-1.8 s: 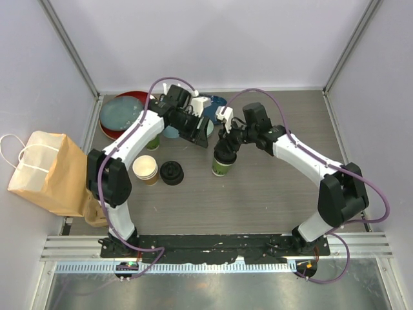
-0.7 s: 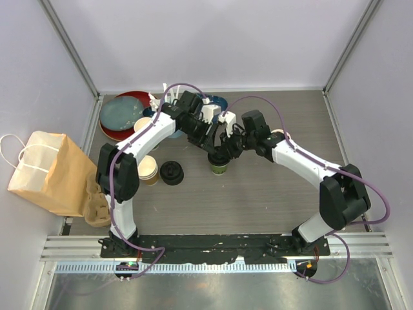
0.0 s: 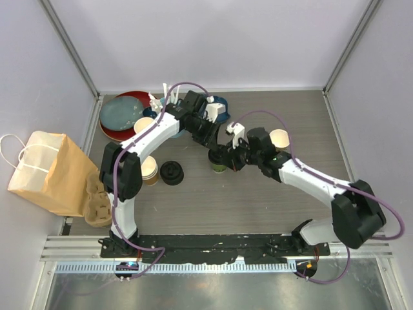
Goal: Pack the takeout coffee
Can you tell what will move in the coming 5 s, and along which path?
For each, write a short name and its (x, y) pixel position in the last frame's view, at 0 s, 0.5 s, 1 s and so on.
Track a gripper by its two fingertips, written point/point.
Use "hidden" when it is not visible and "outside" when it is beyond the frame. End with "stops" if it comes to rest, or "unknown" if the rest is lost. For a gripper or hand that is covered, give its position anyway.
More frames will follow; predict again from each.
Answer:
green paper cup: (219, 161) (223, 158) (227, 155) stops
black cup lid: (219, 154) (223, 151) (228, 148) (232, 145) (229, 146) stops
robot's left gripper: (212, 147)/(217, 150) (212, 150)/(215, 152) (214, 151)/(218, 153) (218, 156)/(223, 159) (212, 147)/(217, 150) (210, 136)/(218, 141) (215, 139)/(222, 142) stops
robot's right gripper: (221, 162)/(221, 162) (221, 160)/(221, 160) (238, 133)/(244, 131) (237, 141)/(242, 140) (233, 151)/(237, 151) (232, 152)/(238, 151) (233, 133)/(233, 133) (233, 141)/(233, 141) (230, 141)/(230, 141) (230, 143)/(230, 143) (228, 137)/(228, 137)

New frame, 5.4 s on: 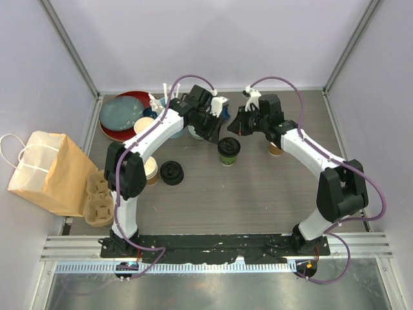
black cup lid: (172, 172) (172, 172) (172, 172) (172, 172) (172, 172) (171, 172) (171, 172) (170, 171) (170, 160) (237, 114) (277, 133)
robot's left gripper: (213, 140)/(218, 142) (213, 137)/(218, 140) (193, 126)/(203, 131) (152, 131)/(166, 139) (129, 147)/(144, 151) (130, 148)/(144, 153) (131, 150)/(145, 155) (131, 151)/(145, 156) (131, 151)/(145, 156) (133, 149)/(146, 153) (134, 147)/(148, 151)
robot's right gripper: (228, 129)/(228, 129) (229, 131)/(229, 131) (220, 147)/(226, 139) (199, 152)/(205, 141) (171, 180)/(169, 169) (168, 179)/(167, 172) (169, 180)/(169, 175) (170, 179)/(170, 178) (165, 166)/(165, 165) (222, 114)/(224, 113) (272, 132)/(273, 132)

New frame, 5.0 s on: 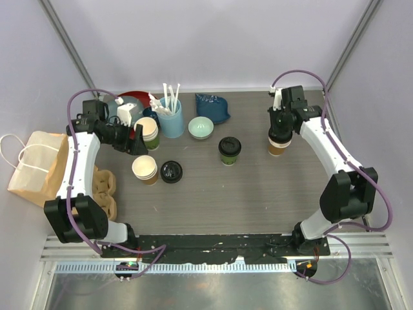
robot's right gripper: (271, 133)/(273, 133) (272, 132)/(274, 132) (270, 135)/(272, 135) (272, 135)/(274, 135) (272, 138)/(273, 138) (272, 137)/(273, 137) (273, 138)/(274, 138) (270, 138)/(275, 138) (267, 130)/(279, 129) (281, 131)/(294, 133) (277, 131)/(288, 132)

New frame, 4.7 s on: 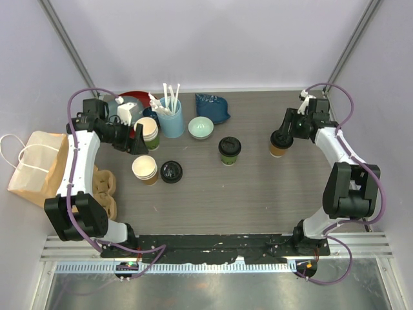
black cup lid: (281, 139) (272, 143) (265, 145) (263, 146) (260, 141) (259, 133) (261, 133) (264, 134) stops
brown paper cup: (279, 145) (271, 148) (264, 150) (261, 152) (259, 147) (258, 140) (260, 140) (263, 140) stops
robot's left gripper: (134, 146)/(148, 151) (134, 145)/(148, 150) (148, 141)/(161, 148) (172, 143)/(183, 152) (171, 142)/(183, 152) (171, 142)/(182, 152) (170, 142)/(182, 152) (170, 142)/(182, 152) (174, 143)/(185, 153) (182, 144)/(193, 155) (190, 145)/(200, 156)
robot's right gripper: (278, 132)/(291, 134) (271, 131)/(282, 132) (255, 135)/(266, 135) (262, 120)/(262, 120) (261, 144)/(261, 144) (256, 128)/(256, 128) (256, 125)/(263, 124) (256, 133)/(263, 129) (273, 124)/(285, 122) (269, 131)/(278, 130) (269, 132)/(274, 131)

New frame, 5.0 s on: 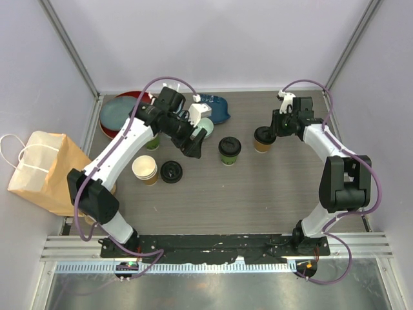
black cup lid: (265, 135) (259, 141) (256, 150) (256, 159) (252, 159) (251, 160) (251, 159) (252, 157) stops
brown paper cup: (263, 141) (257, 147) (255, 156) (254, 164) (252, 165) (251, 165) stops
robot's left gripper: (191, 144)/(201, 156) (221, 144)/(230, 153) (237, 159)/(244, 168) (245, 165)/(246, 178) (250, 166)/(246, 177) (247, 171)/(243, 180) (248, 170)/(243, 180) (249, 165)/(244, 175) (250, 162)/(245, 173) (250, 159)/(245, 169) (250, 160)/(248, 166)
robot's right gripper: (268, 132)/(273, 131) (262, 138)/(267, 137) (258, 150)/(263, 149) (255, 158)/(264, 156) (254, 153)/(264, 151) stops

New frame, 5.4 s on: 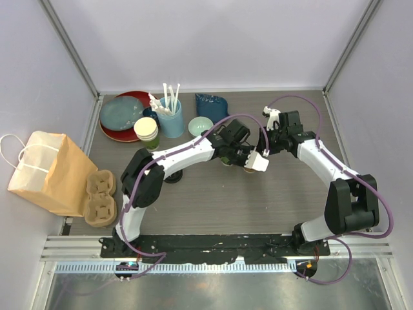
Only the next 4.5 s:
black cup lid: (251, 156) (251, 154) (254, 155) (252, 154) (255, 148) (258, 142) (260, 139) (259, 142) stops
brown paper cup: (250, 161) (250, 160) (252, 160) (251, 160) (253, 154) (256, 148) (258, 145) (257, 148) stops
robot's left gripper: (249, 163)/(248, 166) (248, 161)/(247, 166) (251, 148)/(250, 158) (240, 141)/(242, 152) (208, 127)/(213, 137) (193, 129)/(199, 139) (176, 126)/(184, 136) (154, 126)/(165, 137) (89, 134)/(111, 141) (41, 153)/(69, 157)
robot's right gripper: (256, 151)/(260, 150) (257, 151)/(260, 150) (256, 152)/(263, 151) (257, 149)/(264, 148) (258, 152)/(262, 151) (261, 147)/(262, 146) (268, 137)/(270, 137) (264, 140)/(275, 137) (260, 125)/(275, 121) (257, 126)/(271, 121)

